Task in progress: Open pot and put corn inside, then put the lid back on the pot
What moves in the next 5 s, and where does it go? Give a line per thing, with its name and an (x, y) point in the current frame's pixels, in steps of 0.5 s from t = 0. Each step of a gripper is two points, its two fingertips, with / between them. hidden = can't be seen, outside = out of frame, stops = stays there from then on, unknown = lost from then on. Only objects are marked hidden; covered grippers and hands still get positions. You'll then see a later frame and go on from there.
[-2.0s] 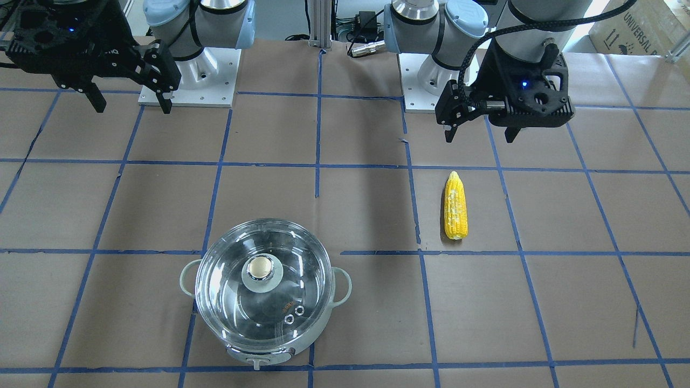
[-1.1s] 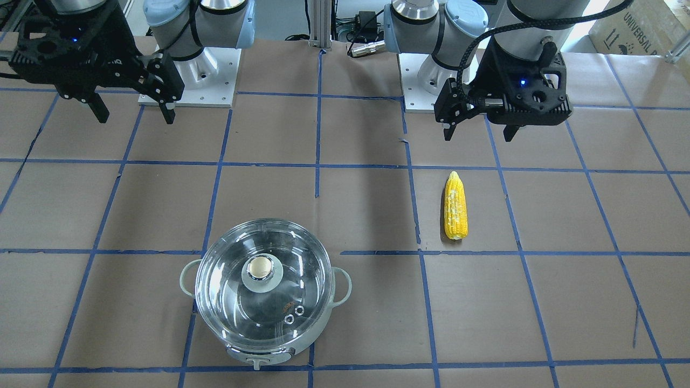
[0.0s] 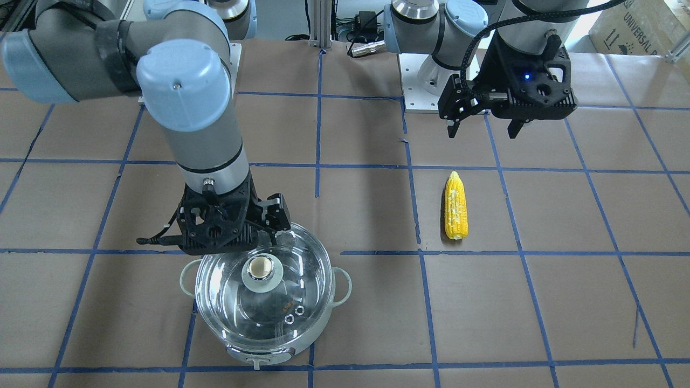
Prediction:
glass pot lid with knob: (264, 283) (264, 283) (264, 283) (264, 283) (264, 283) (249, 285) (233, 286) (215, 260) (193, 196) (171, 133) (156, 109)
robot's left gripper: (508, 135)/(453, 135) (507, 136)/(452, 136) (507, 137)/(453, 136) (507, 137)/(453, 136) (508, 136)/(453, 136) (508, 136)/(453, 135) (506, 145)/(454, 142) (514, 182)/(471, 174) (489, 207)/(452, 200) (474, 217)/(440, 211) (462, 217)/(446, 214)
robot's right gripper: (272, 241)/(218, 247) (286, 270)/(233, 277) (289, 275)/(237, 282) (287, 271)/(238, 279) (282, 271)/(241, 278) (274, 273)/(247, 278) (265, 275)/(235, 280) (207, 259)/(171, 263) (161, 150)/(121, 153) (170, 81)/(134, 83) (160, 101)/(126, 101)

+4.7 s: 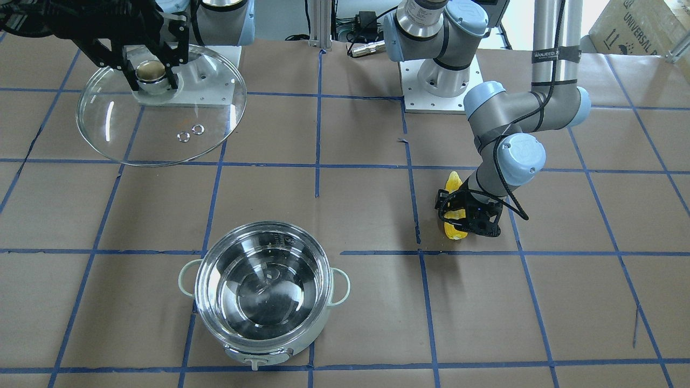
glass pot lid with knob: (162, 106) (151, 112) (141, 119) (141, 119) (141, 119) (142, 119) (143, 119) (144, 120) (144, 121) (162, 159) (179, 197)
yellow corn cob: (456, 206) (447, 211) (439, 216) (391, 246) (343, 277) (315, 287) (290, 294) (271, 292) (251, 290) stops
robot's left gripper: (469, 217)/(440, 212) (460, 218)/(449, 216) (443, 227)/(431, 225) (398, 250)/(383, 249) (350, 288)/(334, 287) (315, 300)/(301, 299) (306, 302)/(286, 301) (331, 292)/(280, 291) (417, 272)/(365, 267) (499, 180)/(449, 179) (516, 135)/(463, 134)
robot's right gripper: (172, 89)/(138, 91) (151, 102)/(117, 102) (151, 105)/(118, 105) (152, 105)/(119, 105) (151, 105)/(118, 105) (152, 105)/(119, 105) (153, 106)/(120, 106) (154, 107)/(121, 107) (154, 108)/(121, 108) (155, 123)/(122, 123) (177, 173)/(145, 174)

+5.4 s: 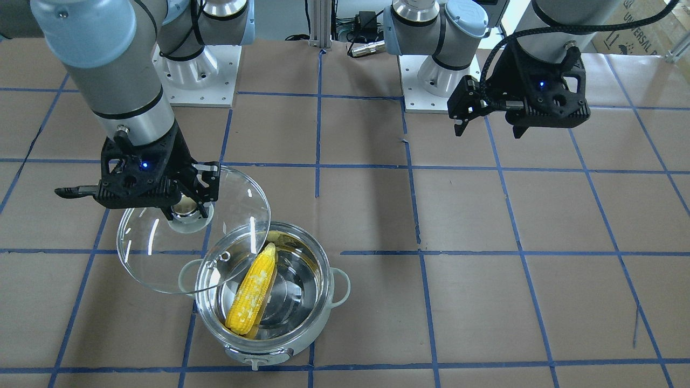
glass pot lid with knob: (194, 230) (222, 245) (250, 261) (260, 273) (261, 276) (262, 278) (262, 280) stops
robot's right gripper: (205, 215)/(174, 217) (244, 240)/(214, 243) (261, 250)/(233, 253) (271, 262)/(244, 265) (278, 267)/(251, 270) (278, 271)/(250, 275) (276, 275)/(247, 279) (277, 281)/(248, 285) (276, 279)/(248, 283) stops

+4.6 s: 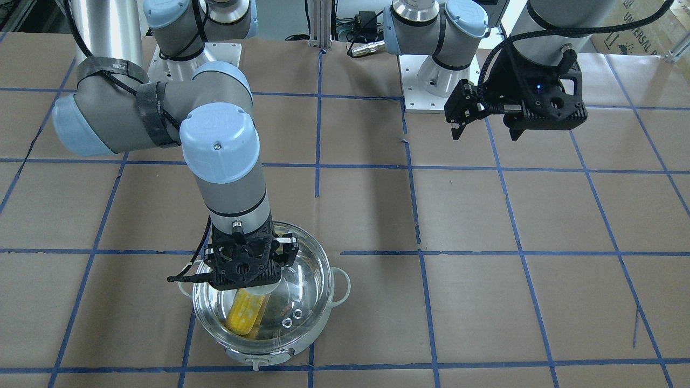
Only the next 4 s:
robot's right gripper: (275, 277)/(248, 281) (274, 275)/(247, 279) (274, 276)/(245, 280) (281, 273)/(234, 280) (247, 267)/(191, 273) (192, 213)/(132, 217) (162, 113)/(101, 114) (153, 87)/(92, 85) (148, 84)/(87, 82)

